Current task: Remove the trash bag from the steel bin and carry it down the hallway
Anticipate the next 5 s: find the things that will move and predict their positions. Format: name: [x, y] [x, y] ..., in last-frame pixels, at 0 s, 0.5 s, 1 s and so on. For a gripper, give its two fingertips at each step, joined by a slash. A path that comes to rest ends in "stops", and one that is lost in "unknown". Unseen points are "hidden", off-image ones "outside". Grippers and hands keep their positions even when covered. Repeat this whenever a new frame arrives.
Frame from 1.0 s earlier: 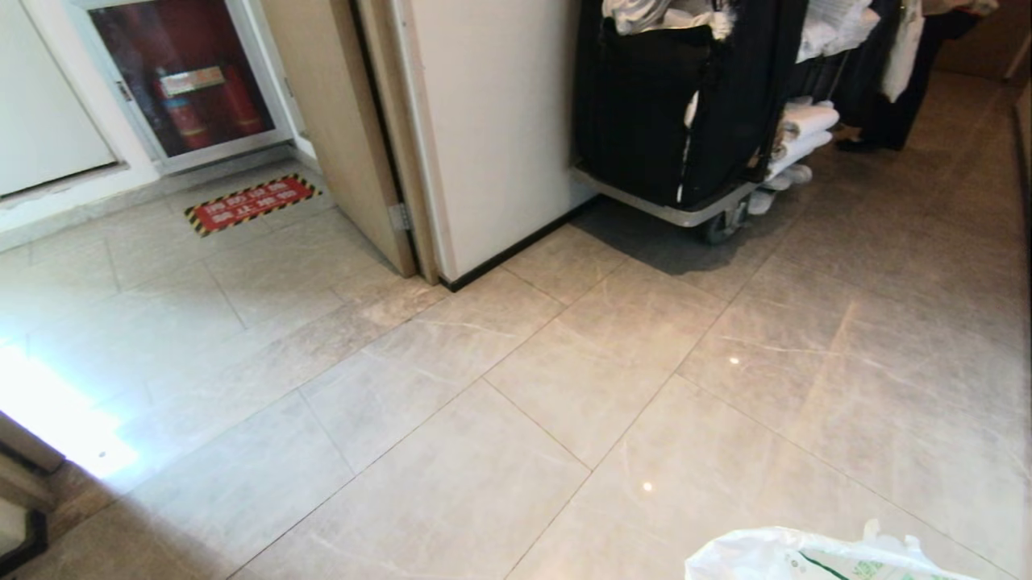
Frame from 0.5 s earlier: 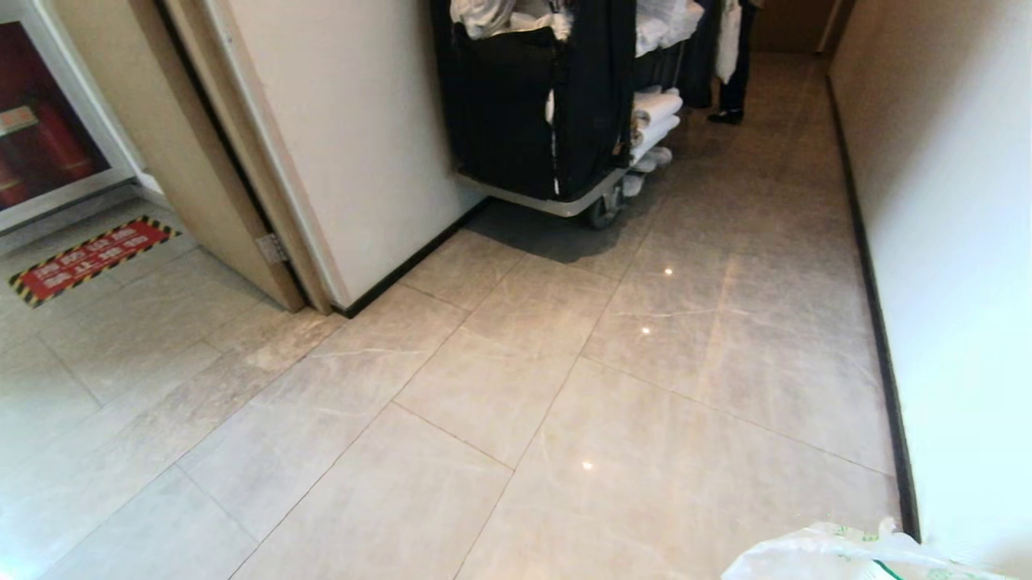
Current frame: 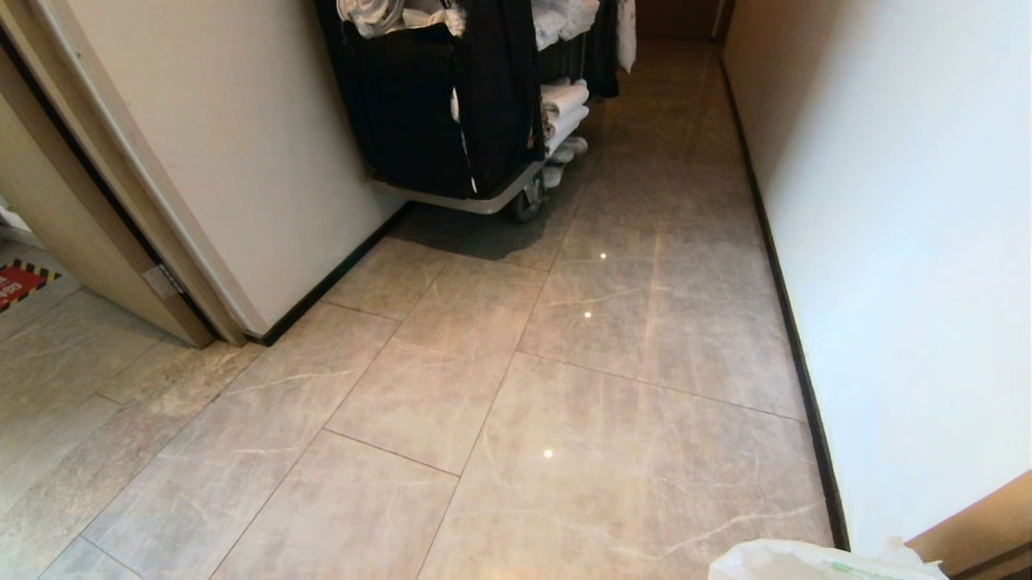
white plastic trash bag with green print: [826, 569] [839, 559] [842, 559] [853, 556] [865, 547] [868, 499] [817, 433] [773, 467] [743, 491] stops
robot's right gripper: outside outside outside outside outside outside [893, 423]/[895, 422] [803, 456]/[805, 456] [759, 464]/[797, 465] [782, 443]/[850, 441] [939, 485]/[989, 476]

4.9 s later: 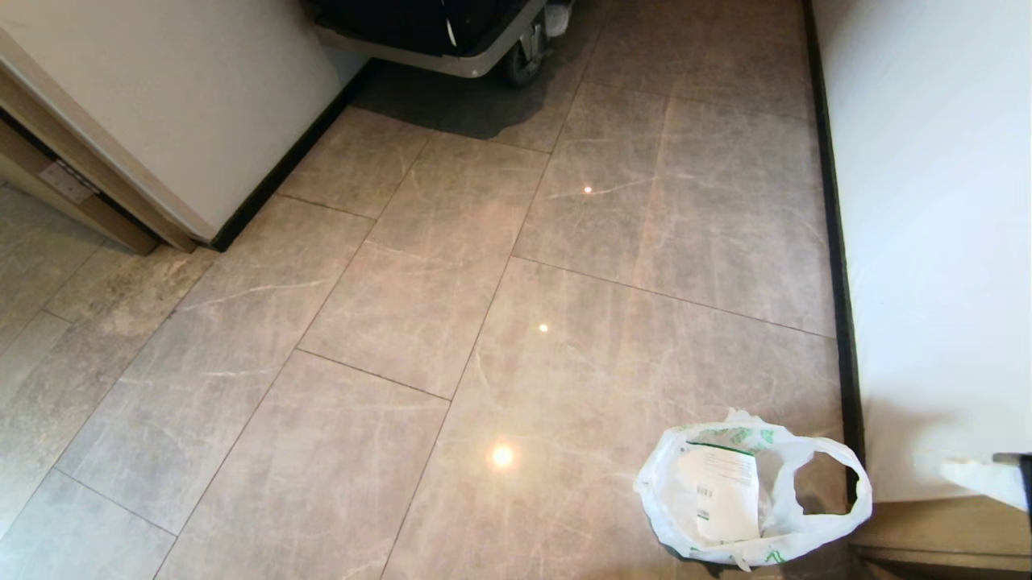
white plastic trash bag with green print: [747, 491] [747, 491] [747, 491] [747, 491] [742, 497] [732, 511] [724, 524] [717, 535] [712, 546] [711, 553] [711, 556]
robot's right gripper: [910, 475]/[963, 467] outside outside outside stops

